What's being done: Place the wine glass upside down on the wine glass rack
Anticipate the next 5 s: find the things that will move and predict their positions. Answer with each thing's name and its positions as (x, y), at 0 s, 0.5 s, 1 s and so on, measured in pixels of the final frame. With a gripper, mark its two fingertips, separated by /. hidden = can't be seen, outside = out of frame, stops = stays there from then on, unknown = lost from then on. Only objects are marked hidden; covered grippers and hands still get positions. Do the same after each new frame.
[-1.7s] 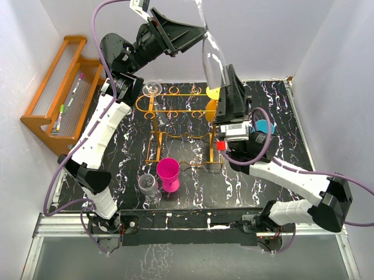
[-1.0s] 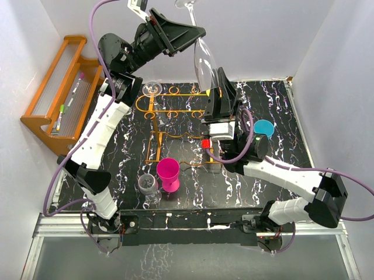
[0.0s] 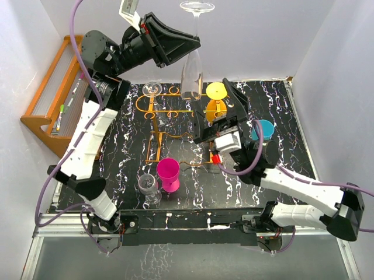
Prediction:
clear champagne flute: (193, 62) (163, 104) (149, 132) (149, 138) (149, 135) (148, 134) (145, 133) (147, 132) (150, 132) (153, 131) (154, 131)
robot's left gripper: (200, 40)/(200, 41) (165, 87)/(166, 89) (152, 128)/(153, 129) (154, 131)/(155, 132) (151, 127)/(153, 128) (150, 125)/(152, 126) (149, 124)/(151, 125) (147, 123)/(149, 125) (142, 122)/(154, 130) (137, 126)/(151, 136) (118, 126)/(137, 140)
robot's right gripper: (192, 95)/(222, 79) (208, 124)/(234, 99) (216, 137)/(240, 111) (216, 138)/(239, 113) (216, 138)/(240, 113) (215, 140)/(237, 115) (219, 116)/(243, 106) (250, 121)/(270, 122) (231, 118)/(255, 123) (237, 118)/(262, 126) (235, 133)/(260, 137)

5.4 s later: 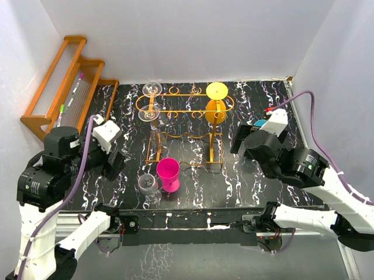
clear wine glass: (150, 188) (150, 188) (150, 188) (150, 188) (148, 188) (146, 189) (144, 176) (150, 144) (166, 85) (160, 74) (158, 74)
robot's left gripper: (111, 147)/(128, 162) (125, 164)/(136, 176) (132, 160)/(141, 170) (138, 163)/(144, 175) (142, 170)/(145, 183) (145, 179)/(145, 180) (140, 165)/(140, 167) (140, 127)/(141, 130) (149, 74)/(151, 77) (145, 71)/(148, 72) (140, 89)/(143, 89)
robot's right gripper: (234, 139)/(260, 143) (244, 144)/(266, 149) (250, 138)/(271, 145) (247, 103)/(273, 109) (245, 99)/(271, 105) (246, 99)/(274, 105) (250, 98)/(276, 104) (234, 96)/(259, 98) (248, 89)/(263, 82) (176, 91)/(184, 83) (171, 80)/(173, 75)

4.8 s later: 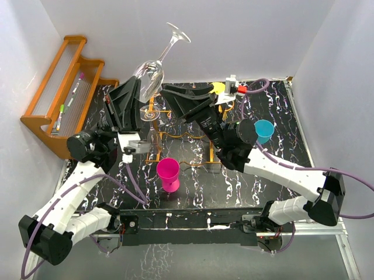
clear wine glass: (156, 69) (160, 80) (160, 81) (162, 84) (160, 81) (203, 82) (228, 108) (221, 138) (219, 136) (217, 132) (215, 129)
robot's left gripper: (138, 78)/(141, 79) (144, 90)/(146, 90) (145, 90)/(147, 91) (148, 93)/(150, 94) (146, 92)/(152, 93) (131, 85)/(147, 93) (82, 53)/(117, 71) (72, 76)/(104, 87) (86, 93)/(113, 104) (109, 109)/(130, 126) (117, 117)/(133, 137)
robot's right gripper: (163, 89)/(166, 85) (171, 72)/(174, 68) (166, 70)/(170, 67) (165, 68)/(167, 67) (163, 61)/(164, 60) (206, 52)/(208, 51) (225, 121)/(227, 120) (218, 127)/(220, 126) (218, 126)/(219, 126) (214, 125)/(220, 123) (214, 125)/(229, 122)

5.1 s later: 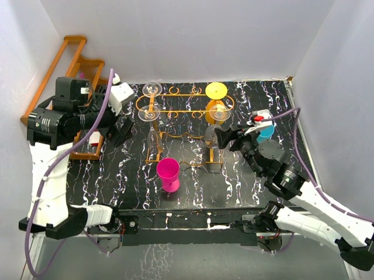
pink wine glass: (169, 174) (169, 174) (169, 174) (169, 174) (169, 174) (169, 176) (170, 165) (168, 129) (162, 70) (163, 42) (158, 80)
robot's left gripper: (118, 115)/(134, 135) (154, 124)/(161, 149) (157, 159)/(159, 172) (168, 158)/(171, 168) (169, 156)/(172, 167) (168, 166)/(168, 168) (169, 152)/(169, 152) (155, 125)/(155, 126) (145, 38)/(146, 38) (145, 36)/(146, 37) (134, 79)/(135, 80)
robot's right gripper: (216, 127)/(233, 124) (226, 138)/(247, 136) (237, 139)/(257, 139) (251, 140)/(270, 141) (250, 140)/(270, 140) (250, 139)/(270, 139) (261, 134)/(280, 134) (284, 103)/(304, 105) (219, 103)/(234, 98) (192, 86)/(202, 75) (186, 97)/(189, 84)

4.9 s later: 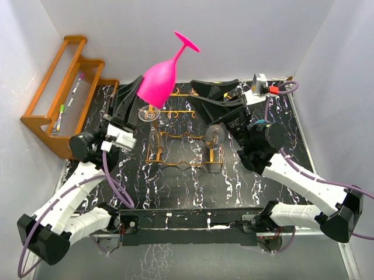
pink wine glass: (162, 77) (133, 96) (112, 113) (119, 123) (125, 129) (125, 129) (125, 127) (132, 128) (178, 144) (191, 147) (198, 142)
robot's left gripper: (144, 77)/(145, 78) (92, 111)/(93, 111) (92, 123)/(93, 123) (101, 129)/(102, 129) (105, 136)/(106, 136) (105, 134)/(106, 135) (105, 133)/(106, 133) (81, 124)/(117, 127) (55, 97)/(96, 107) (76, 112)/(104, 120) (70, 120)/(99, 124)
robot's right gripper: (188, 94)/(192, 81) (169, 110)/(170, 97) (138, 133)/(136, 111) (123, 121)/(125, 107) (128, 107)/(128, 106) (127, 110)/(128, 104) (128, 106)/(129, 104) (138, 107)/(139, 106) (178, 126)/(180, 125) (192, 133)/(194, 131) (196, 127)/(198, 126)

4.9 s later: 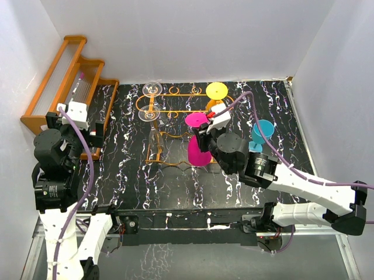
pink wine glass: (199, 142) (196, 140) (195, 138) (194, 136) (197, 134) (193, 133) (194, 129) stops
robot's left gripper: (70, 119)/(99, 124) (71, 122)/(100, 126) (72, 124)/(101, 127) (73, 124)/(101, 128) (76, 127)/(104, 131) (80, 129)/(107, 134) (81, 129)/(108, 135) (79, 132)/(106, 138) (88, 140)/(112, 150) (71, 131)/(99, 133) (63, 129)/(92, 131)
robot's right gripper: (196, 128)/(198, 127) (193, 126)/(195, 125) (192, 124)/(195, 123) (193, 122)/(195, 121) (197, 119)/(200, 119) (193, 119)/(195, 119) (188, 122)/(198, 120) (183, 130)/(206, 125) (200, 136)/(219, 126) (245, 106)/(271, 113) (278, 91)/(299, 101)

